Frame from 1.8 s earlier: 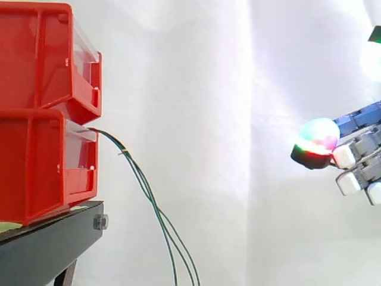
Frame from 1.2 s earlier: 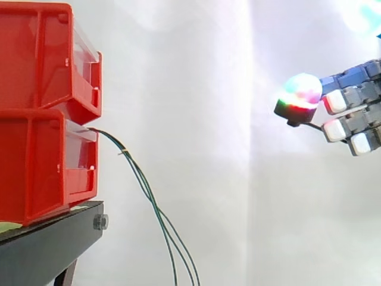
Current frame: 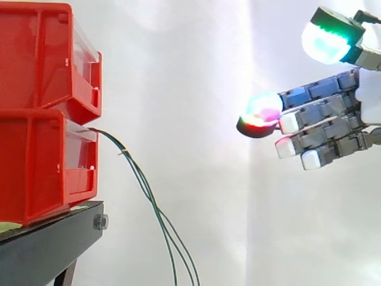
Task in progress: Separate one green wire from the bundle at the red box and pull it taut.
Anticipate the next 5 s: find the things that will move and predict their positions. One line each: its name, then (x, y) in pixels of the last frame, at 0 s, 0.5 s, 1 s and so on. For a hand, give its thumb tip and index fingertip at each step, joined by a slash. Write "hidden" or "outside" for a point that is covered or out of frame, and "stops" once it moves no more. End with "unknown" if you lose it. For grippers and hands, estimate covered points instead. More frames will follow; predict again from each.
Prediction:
single green wire: (150, 198) (150, 198) (150, 198) (150, 198) (148, 198) (146, 198) (151, 197) (163, 192) (172, 188) (179, 186) (186, 183)
tied pair of green wires: (150, 192) (150, 192) (150, 192) (150, 192) (147, 193) (144, 194) (146, 194) (156, 192) (162, 191) stops
five-fingered robot hand: (313, 50)/(255, 106) (302, 61)/(248, 111) (283, 82)/(234, 127) (273, 103)/(225, 144) (240, 123)/(184, 170) (200, 143)/(134, 198) (185, 152)/(115, 211) (185, 135)/(115, 196) (182, 121)/(115, 182) (177, 118)/(116, 177) (173, 116)/(117, 173)

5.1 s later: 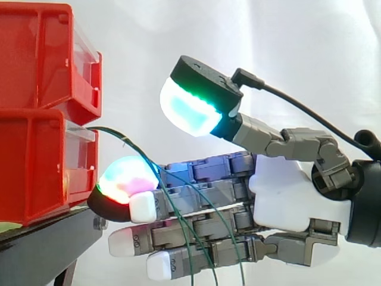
single green wire: (187, 183) (189, 184) (191, 184) (197, 180) (208, 169) (216, 160) (226, 155) (229, 161) (226, 166) (229, 166) (252, 146)
tied pair of green wires: (164, 189) (167, 189) (169, 189) (174, 187) (183, 182) (183, 175) (203, 169) (194, 175) (175, 180) (168, 181) (159, 184)
five-fingered robot hand: (172, 115)/(117, 172) (170, 119)/(123, 173) (169, 124)/(130, 175) (165, 129)/(133, 169) (158, 134)/(132, 151) (153, 126)/(135, 138) (153, 117)/(145, 134) (156, 124)/(149, 136) (165, 151)/(155, 141) (163, 126)/(159, 144) (173, 110)/(173, 128)

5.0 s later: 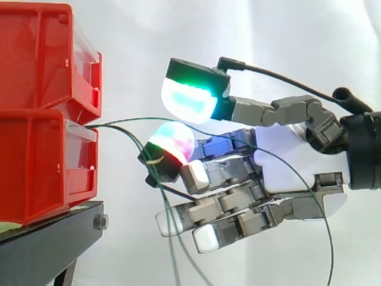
single green wire: (252, 146) (248, 146) (245, 147) (241, 149) stops
five-fingered robot hand: (173, 110)/(173, 128) (176, 116)/(177, 130) (176, 119)/(179, 132) (176, 123)/(181, 133) (177, 117)/(181, 135) (177, 115)/(181, 136) (177, 119)/(181, 136) (177, 121)/(182, 137) (178, 122)/(182, 138) (179, 125)/(182, 139) (179, 128)/(183, 140)

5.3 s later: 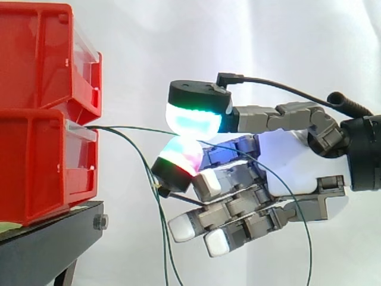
single green wire: (241, 152) (221, 191) (220, 195) (217, 204) stops
five-fingered robot hand: (179, 130)/(183, 141) (194, 178)/(199, 189) (200, 183)/(202, 192) (201, 196)/(204, 204) stops

